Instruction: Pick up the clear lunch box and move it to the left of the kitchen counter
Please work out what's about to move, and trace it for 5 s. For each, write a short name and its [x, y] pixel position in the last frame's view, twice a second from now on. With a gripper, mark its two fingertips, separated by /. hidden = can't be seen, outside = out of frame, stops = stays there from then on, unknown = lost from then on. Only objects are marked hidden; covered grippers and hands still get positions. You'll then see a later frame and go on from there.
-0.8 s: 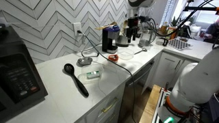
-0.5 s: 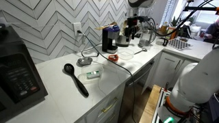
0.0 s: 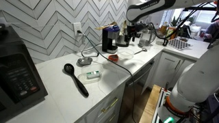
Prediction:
clear plastic lunch box: [126, 54] [126, 54] [126, 54] [126, 54] [126, 54] [127, 55] [127, 55] [128, 55] [128, 53] [125, 50] [122, 48]
gripper: [133, 42]/[128, 46] [134, 47]/[128, 51] [131, 49]/[126, 53] [130, 54]/[127, 58] [128, 56]/[127, 57] [127, 50]/[125, 53] [127, 51]/[125, 55] [127, 55]/[126, 56] [125, 54]/[125, 55] [123, 50]/[123, 50] [120, 49]/[120, 49]

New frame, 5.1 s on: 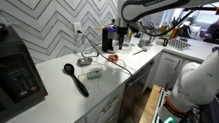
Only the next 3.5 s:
clear plastic lunch box: [122, 47] [106, 46] [84, 45] [70, 46] [66, 48] [65, 51] [65, 56] [66, 59]
gripper: [120, 49]/[120, 49] [106, 49]/[106, 49] [86, 48]/[86, 49] [74, 49]/[75, 49] [68, 50]/[69, 50] [69, 54]/[69, 54] [70, 57]/[70, 57] [64, 49]/[67, 53]

